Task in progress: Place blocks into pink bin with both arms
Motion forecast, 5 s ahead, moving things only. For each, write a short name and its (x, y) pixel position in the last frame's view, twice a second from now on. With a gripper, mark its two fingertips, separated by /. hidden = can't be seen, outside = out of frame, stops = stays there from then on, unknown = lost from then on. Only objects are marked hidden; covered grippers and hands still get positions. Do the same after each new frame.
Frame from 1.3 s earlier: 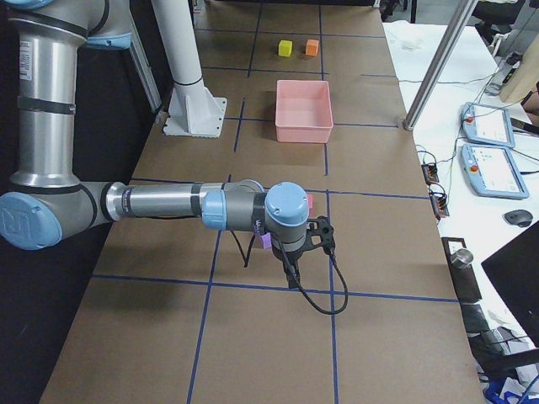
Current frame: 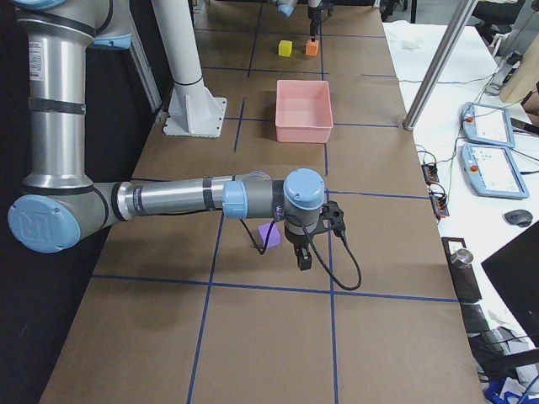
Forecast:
orange block: (312, 48) (312, 48) (319, 48) (327, 49) (317, 78) (307, 108) (303, 111) (300, 115) stops
robot's left gripper: (315, 32)/(313, 40) (312, 38)/(310, 46) (312, 44)/(310, 50) (324, 45)/(323, 50) (324, 57)/(326, 62) (307, 76)/(310, 86) (302, 71)/(303, 81) stops
robot's right gripper: (294, 235)/(302, 263) (293, 236)/(301, 264) (293, 236)/(300, 265) (293, 236)/(300, 265) (293, 236)/(300, 264) (297, 230)/(305, 258) (315, 197)/(321, 222) (315, 180)/(318, 201) (310, 185)/(312, 205) (303, 193)/(305, 212) (299, 199)/(301, 217)

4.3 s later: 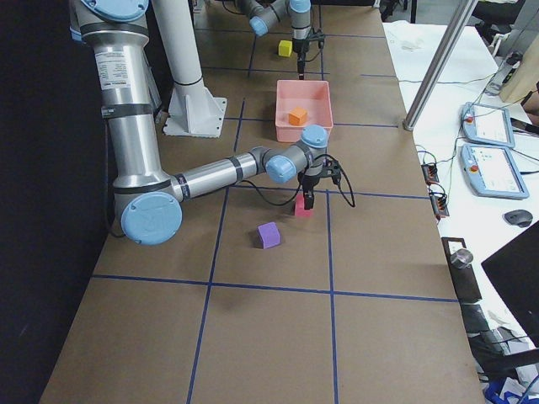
pinkish-red block: (303, 205) (303, 207) (304, 179) (306, 137) (310, 114) (316, 125) (316, 125) (316, 125) (316, 125) (316, 125) hidden
robot's left gripper: (303, 69)/(302, 79) (303, 69)/(302, 79) (304, 68)/(303, 78) (312, 45)/(308, 55) (313, 32)/(307, 41) (305, 27)/(299, 35) (294, 25)/(290, 32) (295, 30)/(292, 37) (290, 39)/(287, 46) (286, 45)/(283, 53) (287, 50)/(285, 55)
robot's right gripper: (305, 189)/(307, 208) (299, 199)/(301, 217) (303, 190)/(305, 202) (310, 140)/(311, 151) (306, 99)/(304, 110) (307, 92)/(305, 107) (314, 100)/(315, 115) (314, 109)/(316, 125) (314, 111)/(316, 128) (313, 114)/(315, 131) (313, 117)/(316, 133)

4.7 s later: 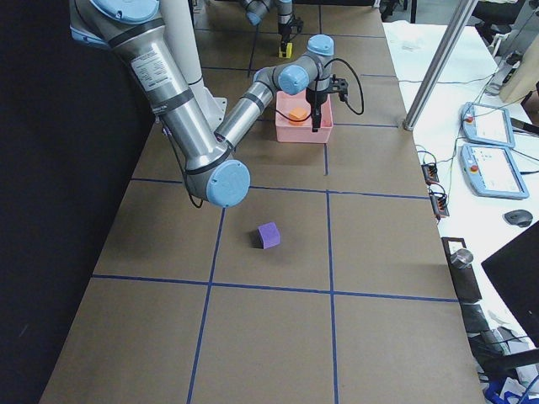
yellow block: (286, 49) (292, 54) (298, 60) (300, 71) (294, 92) (292, 99) stops
purple block: (269, 235) (269, 235) (269, 235) (269, 235) (269, 235) (269, 235) (269, 235) (269, 236) (269, 237) (283, 213) (296, 189)
robot's left gripper: (286, 48)/(284, 55) (290, 48)/(289, 54) (301, 55)/(300, 61) (303, 63)/(302, 73) (303, 63)/(302, 73) (303, 64)/(302, 74) (303, 66)/(301, 76) (303, 66)/(301, 76) (308, 61)/(306, 71) (327, 33)/(323, 43) outside/(324, 7)
robot's right gripper: (313, 115)/(315, 131) (314, 120)/(317, 137) (312, 146)/(318, 164) (299, 176)/(306, 196) (281, 204)/(288, 225) (278, 217)/(285, 239) (275, 215)/(282, 236) (270, 223)/(277, 244) (268, 230)/(273, 245) (273, 220)/(278, 233) (296, 181)/(299, 194)

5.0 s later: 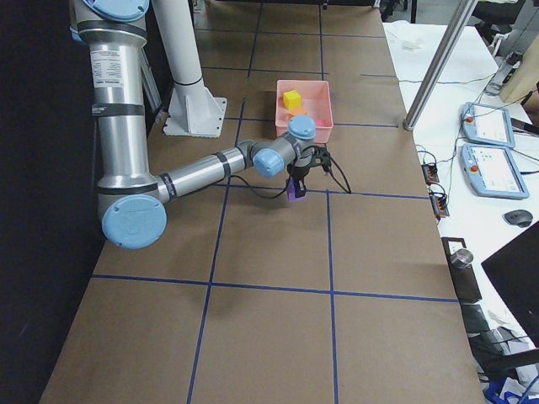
purple block: (296, 189) (305, 163) (314, 136) (320, 119) stops
robot's left gripper: outside/(324, 7) outside outside outside outside outside outside outside outside stops
robot's right gripper: (296, 181)/(299, 194) (310, 124)/(311, 135) (307, 96)/(306, 107) (309, 89)/(307, 104) (317, 96)/(317, 112) (332, 128)/(337, 146) (324, 182)/(334, 205) (287, 233)/(297, 260) (278, 243)/(285, 271) stops

